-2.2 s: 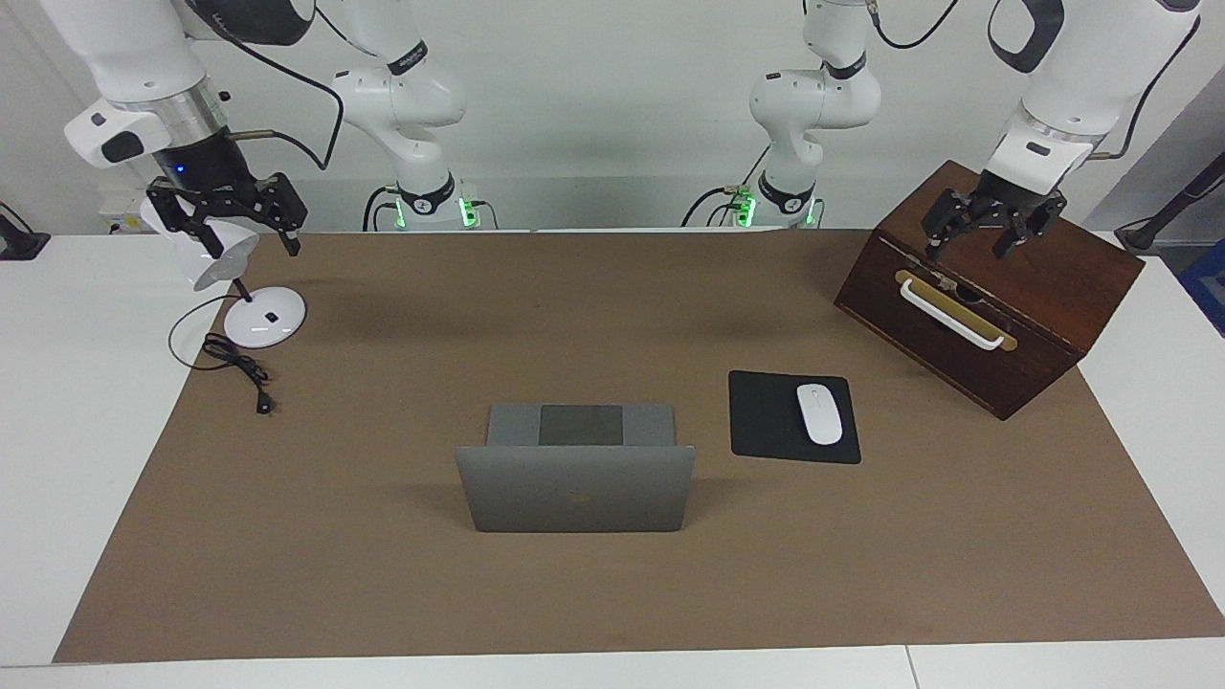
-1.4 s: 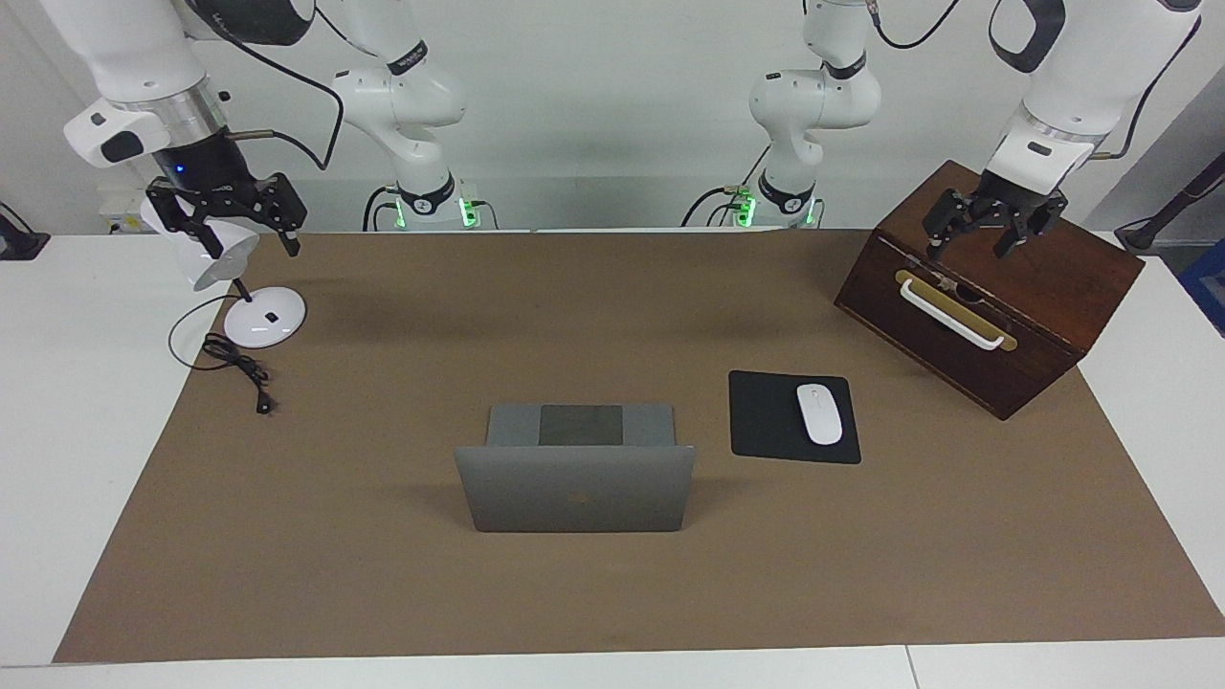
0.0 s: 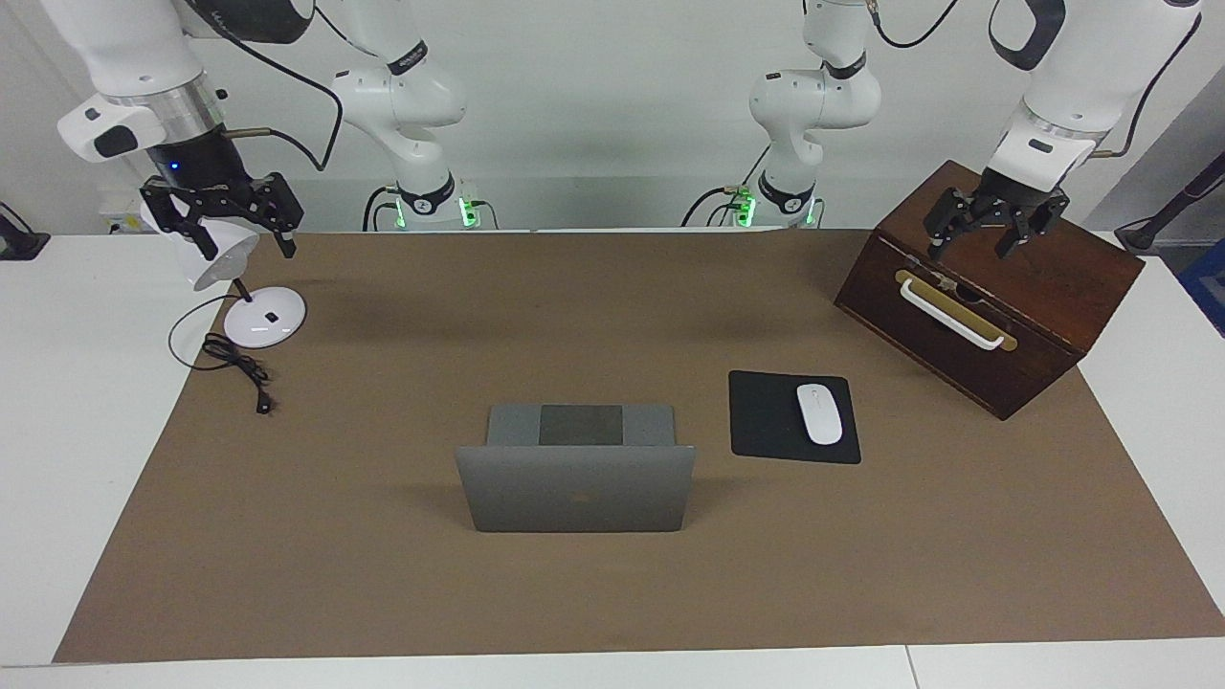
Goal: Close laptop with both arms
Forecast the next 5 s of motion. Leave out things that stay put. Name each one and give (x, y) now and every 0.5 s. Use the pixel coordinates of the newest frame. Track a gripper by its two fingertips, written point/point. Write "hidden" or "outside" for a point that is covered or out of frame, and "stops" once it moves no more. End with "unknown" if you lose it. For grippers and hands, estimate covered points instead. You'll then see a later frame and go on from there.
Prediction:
robot's left gripper: (936, 255)/(998, 253) (930, 256)/(992, 253) (944, 264)/(973, 262) (971, 281)/(971, 281) (960, 303)/(961, 303) (864, 326)/(865, 326) (775, 330)/(775, 330) (704, 354)/(705, 354) (688, 372)/(689, 372) (675, 397)/(675, 397) (660, 415)/(660, 415)
robot's right gripper: (215, 256)/(288, 254) (214, 256)/(287, 255) (210, 272)/(267, 271) (225, 301)/(227, 300) (246, 355)/(246, 355) (319, 415)/(320, 415) (385, 462)/(386, 462) (490, 450)/(490, 450) (521, 459)/(522, 459) (566, 467)/(567, 467) (565, 482)/(566, 482)

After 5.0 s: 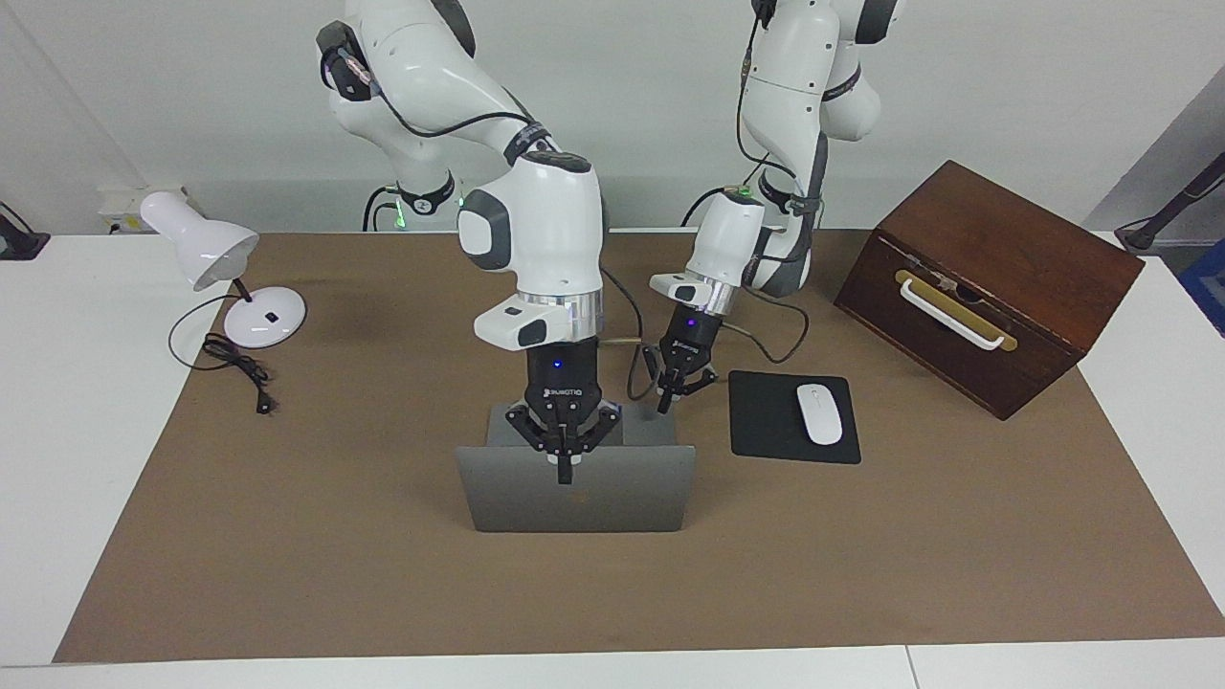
robot's right gripper: (565, 481)/(565, 481) (570, 489)/(571, 489) (577, 479)/(577, 479) (587, 457)/(587, 457) (590, 437)/(591, 437) (590, 423)/(590, 423) (588, 412)/(589, 412) (589, 411)/(590, 411) (555, 392)/(556, 392) (401, 341)/(402, 340) (267, 246)/(288, 242)

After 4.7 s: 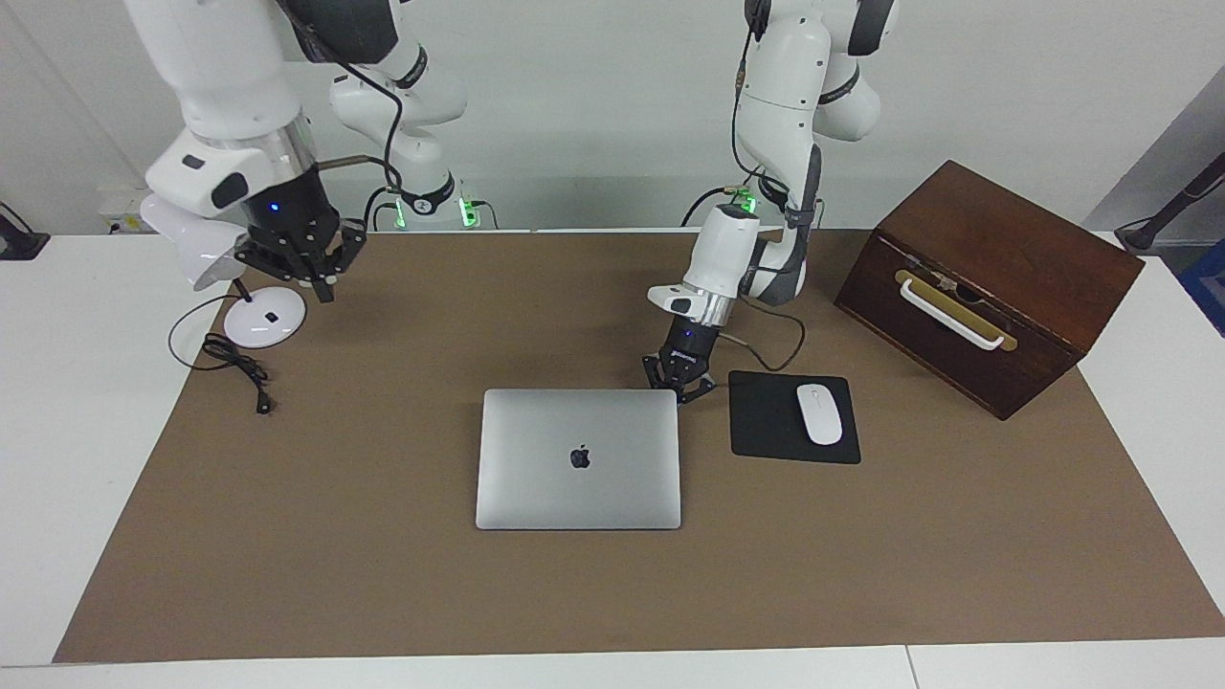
robot's left gripper: (662, 421)/(662, 421) (671, 410)/(671, 410) (695, 371)/(695, 371) (770, 341)/(784, 344) (838, 308)/(896, 314) (918, 289)/(975, 289) (944, 254)/(1008, 252) (940, 255)/(1001, 253) stops
robot's right gripper: (324, 295)/(325, 295) (187, 220)/(245, 214) (196, 229)/(275, 222) (195, 247)/(273, 239) (196, 247)/(274, 240) (206, 247)/(281, 243) (210, 249)/(284, 245) stops

